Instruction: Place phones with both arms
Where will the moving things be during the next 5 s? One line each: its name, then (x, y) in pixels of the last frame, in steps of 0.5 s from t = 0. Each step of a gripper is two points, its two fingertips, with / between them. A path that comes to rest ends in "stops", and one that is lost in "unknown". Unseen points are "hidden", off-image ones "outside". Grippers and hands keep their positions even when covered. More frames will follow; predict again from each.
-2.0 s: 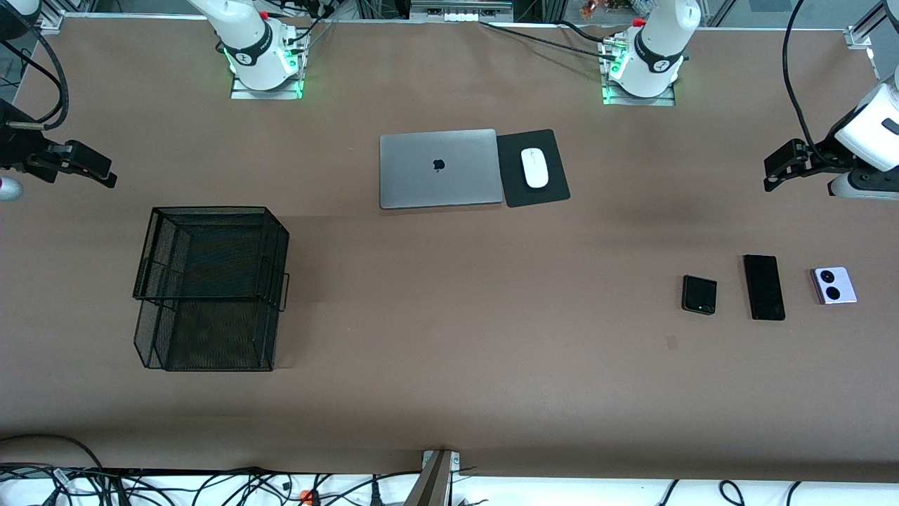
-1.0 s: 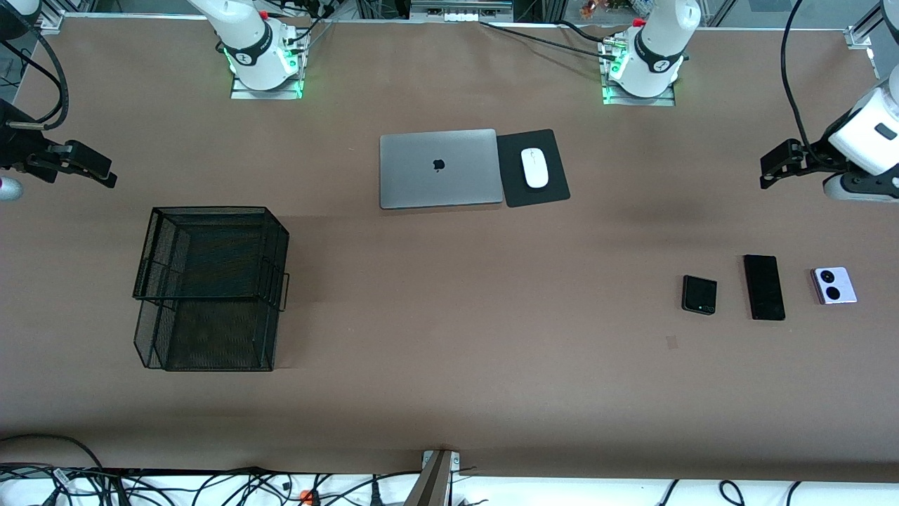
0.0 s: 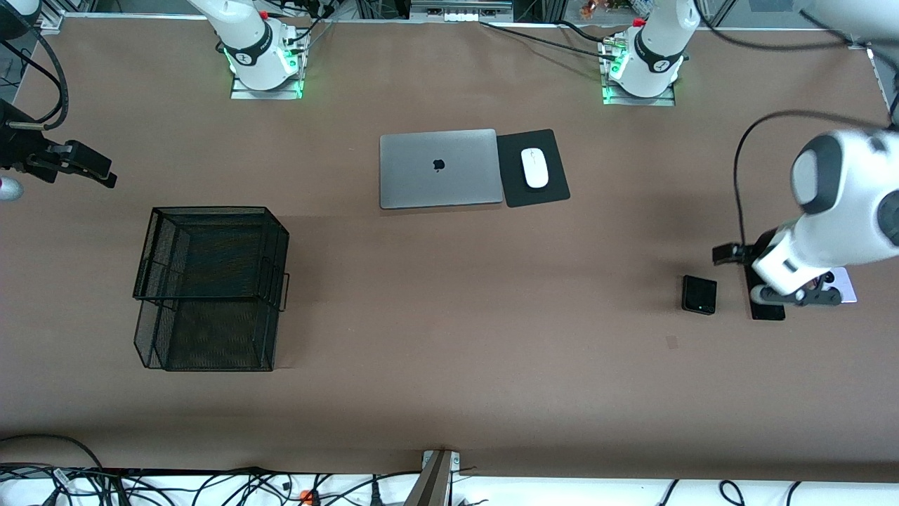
small square black folded phone: (700, 295) (700, 295) (700, 295) (700, 295) (699, 295) (692, 296) (677, 298) hidden hidden (475, 280) (475, 280)
robot's left gripper: (717, 259)/(762, 262) (699, 285)/(739, 289) (688, 291)/(725, 298) (684, 292)/(721, 300) (680, 289)/(715, 297) (682, 291)/(712, 297) (647, 293)/(680, 300) (511, 267)/(543, 273) (460, 273)/(492, 277) (488, 281)/(529, 282) (633, 272)/(685, 275)
robot's right gripper: (57, 178)/(111, 183) (57, 178)/(111, 183) (57, 178)/(111, 183) (57, 178)/(111, 183) (57, 178)/(111, 183) (57, 178)/(111, 183) (57, 178)/(111, 183) (57, 178)/(112, 183) (58, 179)/(112, 184) (58, 179)/(113, 184) (92, 195)/(145, 196)

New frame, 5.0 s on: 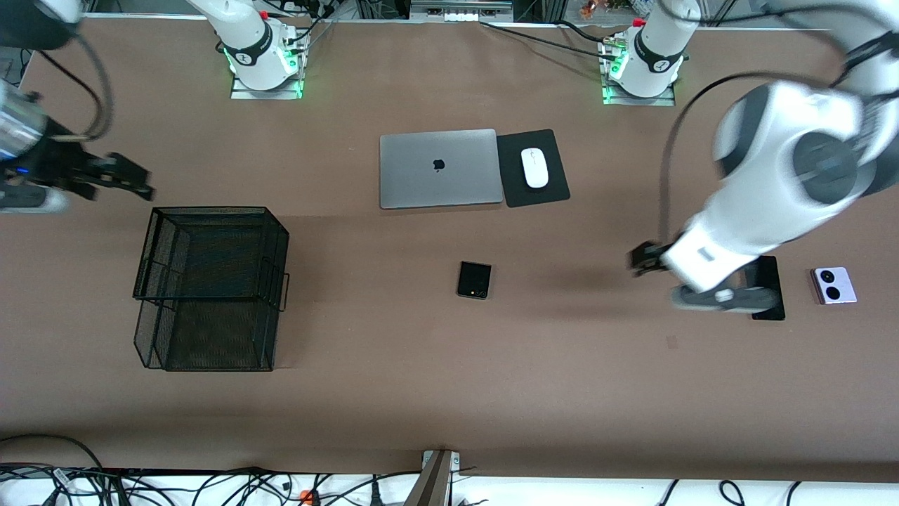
small square black folded phone: (475, 280) (475, 280) (475, 280) (475, 280) (475, 280) (475, 280) (475, 280) (467, 282) (432, 277) (337, 262) (208, 249)
robot's left gripper: (644, 268)/(696, 272) (772, 203)/(831, 204) (764, 191)/(823, 192) (759, 190)/(817, 191) (759, 187)/(817, 189) (760, 187)/(818, 189) (759, 186)/(817, 188) (761, 185)/(818, 186) (760, 184)/(818, 186) (760, 183)/(817, 184) (768, 186)/(825, 185)
robot's right gripper: (101, 197)/(153, 197) (270, 221)/(319, 219) (425, 222)/(468, 225) (458, 241)/(496, 243) (454, 261)/(491, 266) (453, 268)/(489, 273) (457, 269)/(491, 272) (455, 272)/(485, 275) (427, 262)/(461, 267) (322, 250)/(362, 251) (180, 236)/(219, 232)

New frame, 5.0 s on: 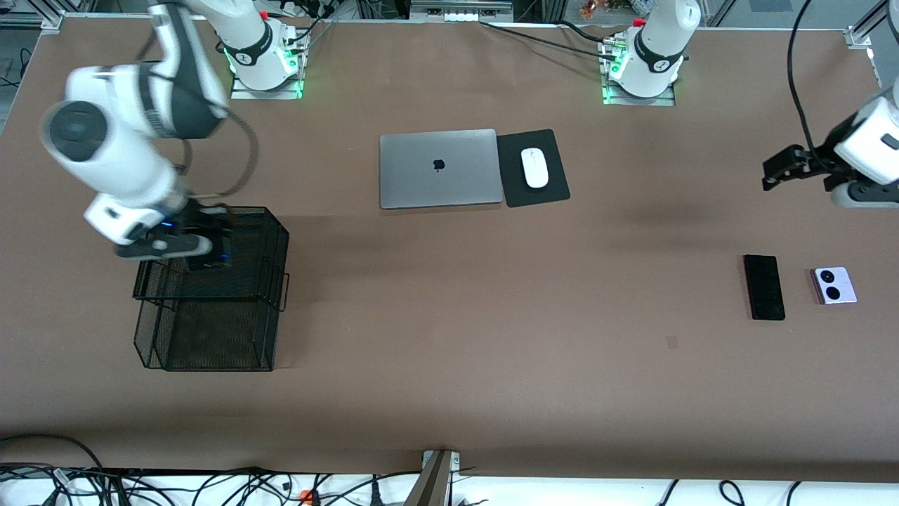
small square black folded phone: (209, 249) (197, 249) (185, 250) stops
long black smartphone: (764, 287) (764, 287) (764, 287) (764, 287) (764, 287) (764, 287) (766, 287) (769, 289) (772, 288) (656, 277) (513, 278)
robot's left gripper: (765, 185)/(822, 185) (774, 232)/(822, 227) (769, 280)/(810, 281) (758, 281)/(797, 282) (751, 286)/(788, 286) (750, 286)/(786, 286) (745, 286)/(780, 287) (749, 288)/(778, 291) (756, 282)/(787, 289) (640, 272)/(674, 275) (492, 279)/(523, 278)
robot's right gripper: (189, 238)/(228, 235) (151, 226)/(187, 222) (157, 234)/(190, 232) (140, 244)/(182, 242) (111, 233)/(158, 230) (89, 216)/(138, 218) (73, 214)/(123, 219) stops

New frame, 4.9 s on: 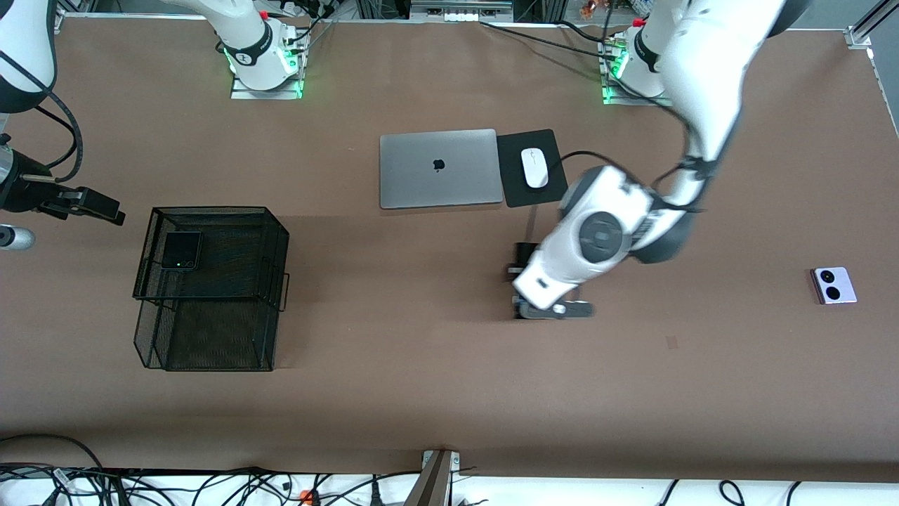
long black smartphone: (531, 280) (458, 271) (448, 264) stops
robot's left gripper: (516, 279)/(549, 279) (439, 268)/(468, 266) (432, 261)/(461, 260) (440, 263)/(476, 260) (559, 268)/(602, 261) (732, 276)/(782, 272) (840, 267)/(892, 265) (851, 281)/(897, 277) (849, 278)/(892, 274) (833, 284)/(871, 281) (821, 292)/(857, 291)
robot's right gripper: (69, 214)/(119, 220) (70, 214)/(121, 220) (70, 215)/(121, 220) (73, 215)/(123, 220) (151, 236)/(200, 235) (316, 254)/(361, 250) (426, 241)/(467, 240) (431, 256)/(468, 252) (429, 263)/(465, 258) stops

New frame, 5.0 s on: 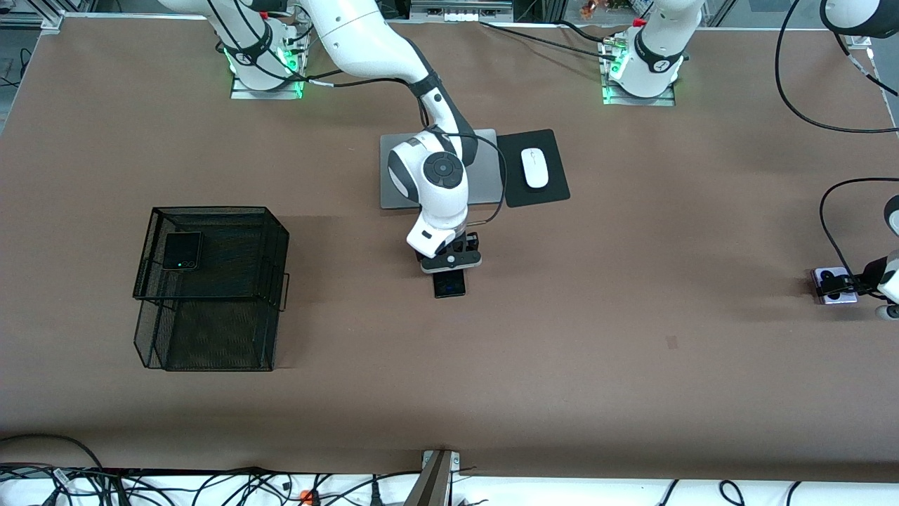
long black smartphone: (448, 264) (443, 263) (371, 253) (289, 245) (217, 244) (219, 248) (224, 251) stops
lavender folded phone: (834, 285) (834, 285) (837, 285) (840, 284) (814, 280) (691, 284) (592, 289) (528, 298) hidden hidden hidden
robot's left gripper: (821, 292)/(858, 291) (816, 291)/(852, 289) (816, 289)/(847, 289) (826, 288)/(860, 290) (800, 276)/(839, 284) (675, 282)/(710, 289) (566, 293)/(601, 298) (503, 299)/(535, 301) (469, 281)/(500, 284) (457, 279)/(491, 285) (477, 279)/(516, 285)
robot's right gripper: (432, 265)/(460, 262) (426, 262)/(456, 259) (386, 246)/(422, 244) (245, 240)/(283, 238) (200, 242)/(235, 238) (204, 245)/(238, 242) (208, 248)/(241, 247) (206, 252)/(247, 250) (183, 245)/(228, 243) (148, 233)/(197, 235) (139, 232)/(188, 237)

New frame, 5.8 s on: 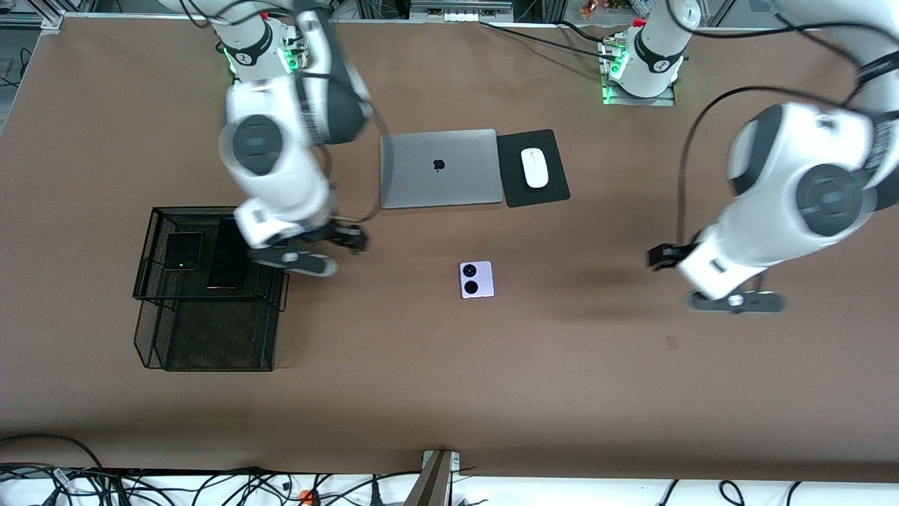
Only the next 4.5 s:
lavender folded phone: (476, 280) (476, 280) (476, 280) (476, 280) (476, 280) (476, 280) (475, 281) (464, 273) (413, 274) (283, 295)
robot's left gripper: (656, 264)/(707, 266) (738, 218)/(797, 222) (778, 190)/(840, 188) (785, 172)/(841, 174) stops
robot's right gripper: (308, 240)/(352, 250) (414, 242)/(455, 251) (450, 255)/(489, 258) (456, 268)/(492, 268) (459, 267)/(495, 268) (458, 269)/(493, 269) (457, 273)/(488, 272) (451, 267)/(485, 269) (401, 248)/(441, 250) (259, 272)/(303, 270)

